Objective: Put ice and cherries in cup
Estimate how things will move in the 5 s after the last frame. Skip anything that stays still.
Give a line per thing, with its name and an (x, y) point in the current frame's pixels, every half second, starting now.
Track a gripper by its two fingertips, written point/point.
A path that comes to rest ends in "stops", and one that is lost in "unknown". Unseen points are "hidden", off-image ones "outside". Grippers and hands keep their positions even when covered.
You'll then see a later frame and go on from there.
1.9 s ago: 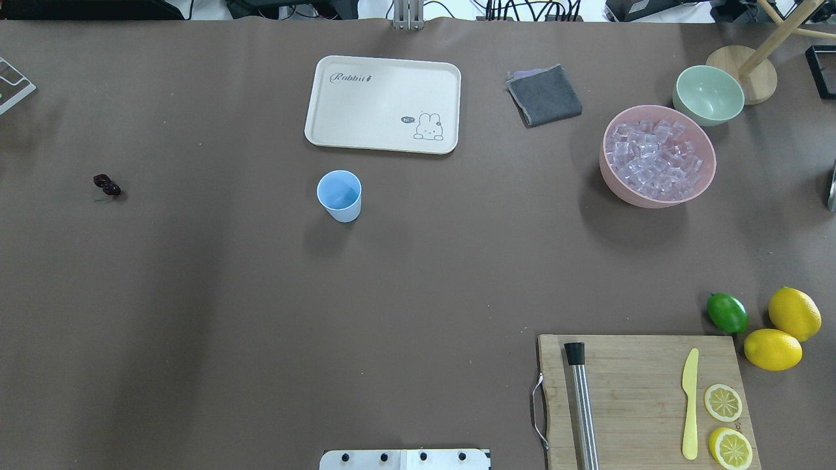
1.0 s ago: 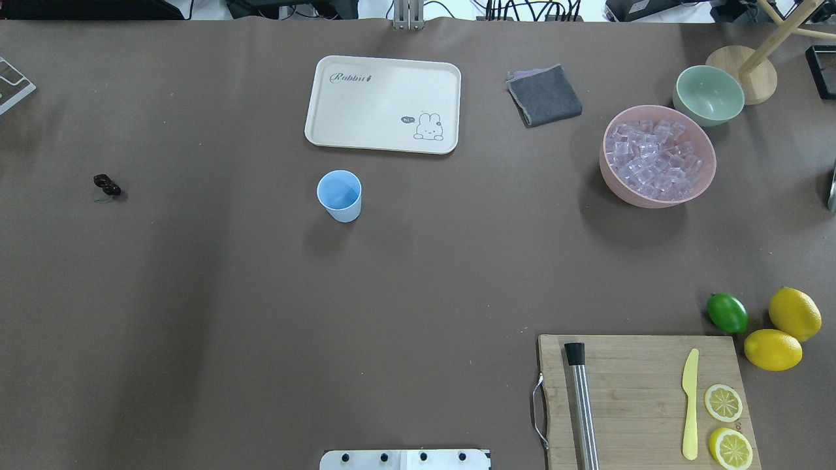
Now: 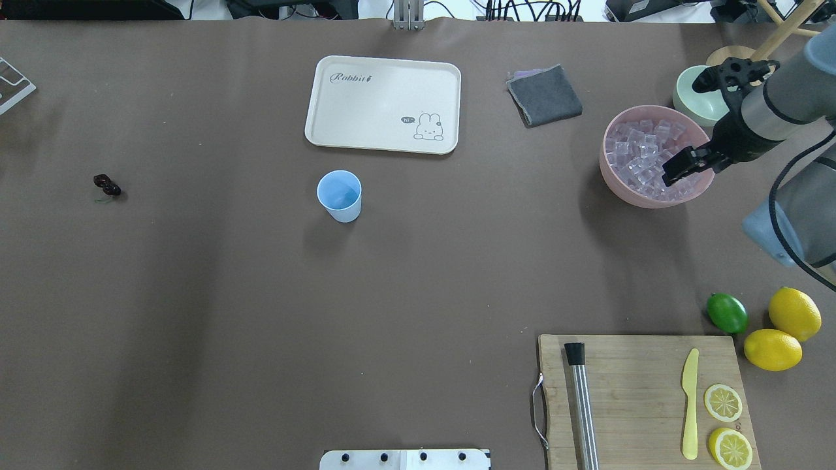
clear ice cube: (644, 172) (644, 172) (644, 172) (644, 172) (644, 172) (633, 156) (616, 131) (580, 112) (470, 125) (402, 132) hidden
robot's right gripper: (666, 181)/(710, 168) (622, 173)/(665, 157) (629, 173)/(652, 161) (636, 176)/(657, 166) (639, 177)/(656, 169) (646, 172)/(655, 168) (642, 139)/(652, 135) (567, 107)/(579, 105) (460, 122)/(473, 122) (380, 128)/(393, 129) (348, 148)/(361, 150)

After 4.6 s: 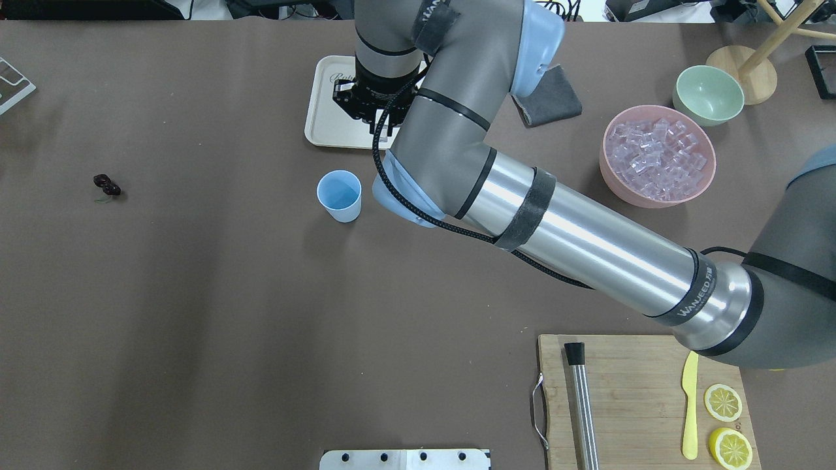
clear ice cube: (385, 133) hidden hidden hidden (341, 204) stops
robot's right gripper: (369, 130)/(382, 131) (343, 156)/(356, 158) (333, 172)/(346, 173) (329, 168)/(367, 171) (452, 149)/(501, 146) (603, 147)/(645, 132) (645, 150)/(683, 134) (634, 161)/(670, 144) (628, 169)/(662, 152) (632, 171)/(659, 157) (639, 168)/(658, 158)

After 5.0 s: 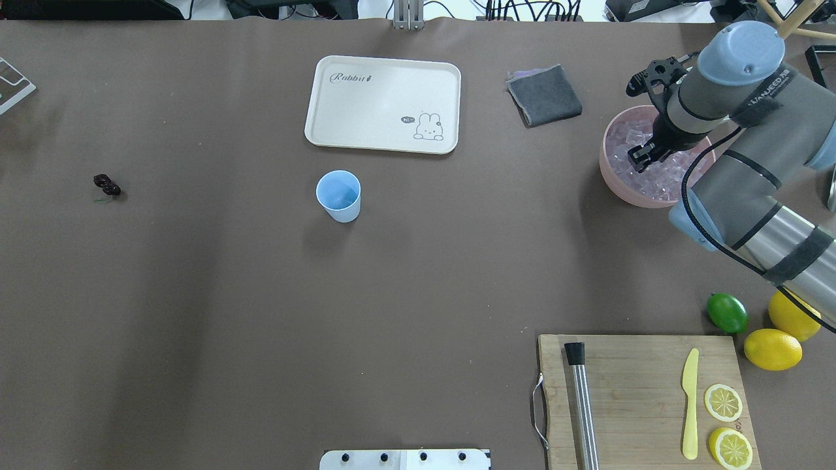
clear ice cube: (635, 164) (622, 146) (608, 128) (550, 121) (507, 127) hidden hidden (344, 201) stops
robot's right gripper: (639, 168)/(657, 158) (637, 155)/(647, 150) (628, 138)/(639, 133) (527, 123)/(540, 120) (366, 147)/(380, 148) (317, 171)/(330, 172) (312, 171)/(345, 172) (378, 168)/(431, 165) (559, 148)/(606, 133) (628, 148)/(672, 129) (631, 154)/(671, 135)

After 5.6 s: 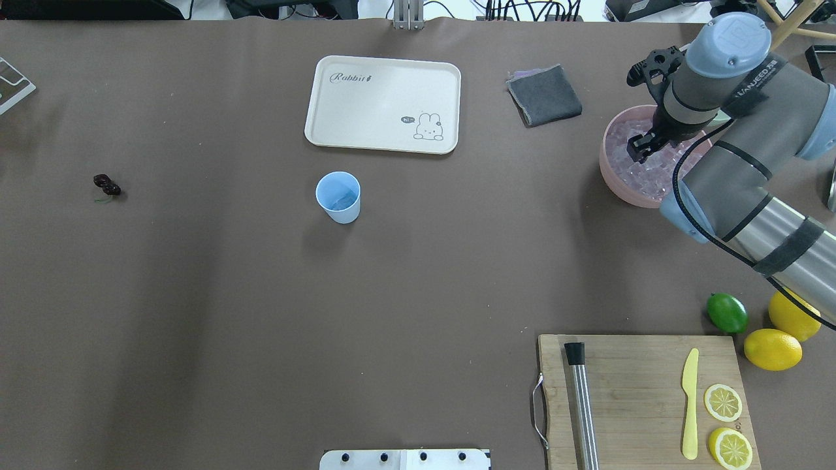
clear ice cube: (639, 166) (639, 166) (639, 166) (636, 166) (630, 159) (589, 133) hidden hidden hidden hidden hidden
robot's right gripper: (640, 158)/(672, 143) (646, 162)/(673, 150) (647, 166)/(668, 157) (645, 168)/(660, 161) (631, 150)/(644, 145) (524, 138)/(539, 135) (375, 152)/(390, 151) (328, 162)/(344, 162) (323, 176)/(345, 176) (317, 174)/(369, 173) (417, 131)/(470, 129)

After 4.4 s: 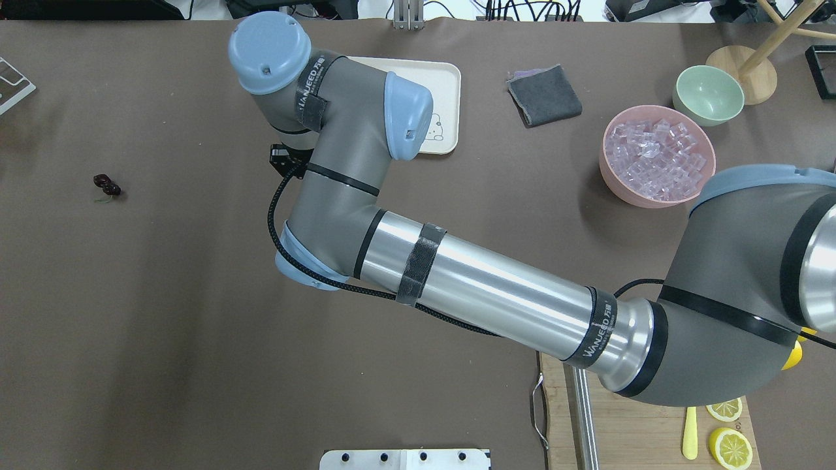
robot's left gripper: outside outside outside outside outside/(50, 109) (43, 129)/(88, 137) (56, 134)/(101, 144) (68, 149)/(109, 164) (77, 156)/(113, 172) (85, 160)/(118, 175) (89, 175)/(116, 188)
robot's right gripper: (313, 178)/(360, 177) (379, 146)/(432, 145) (556, 87)/(607, 80) (779, 70)/(826, 55) outside outside outside outside outside stops

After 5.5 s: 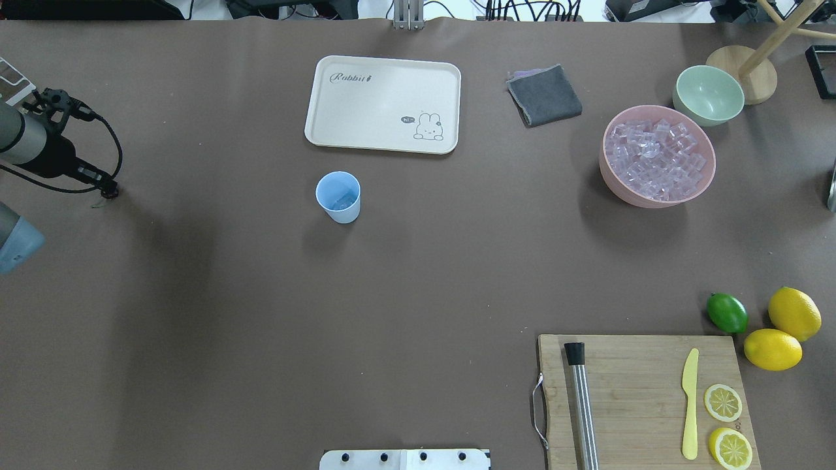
dark cherries: (108, 189) (111, 187) (135, 155) (201, 147) (298, 159) (342, 174) (340, 192) stops
robot's left gripper: (98, 181)/(114, 188) (107, 178)/(115, 181) (124, 132)/(132, 134) (206, 118)/(216, 117) (301, 151)/(311, 148) (323, 163)/(334, 160) (302, 172)/(343, 160) (214, 153)/(264, 140) outside/(44, 109) outside outside

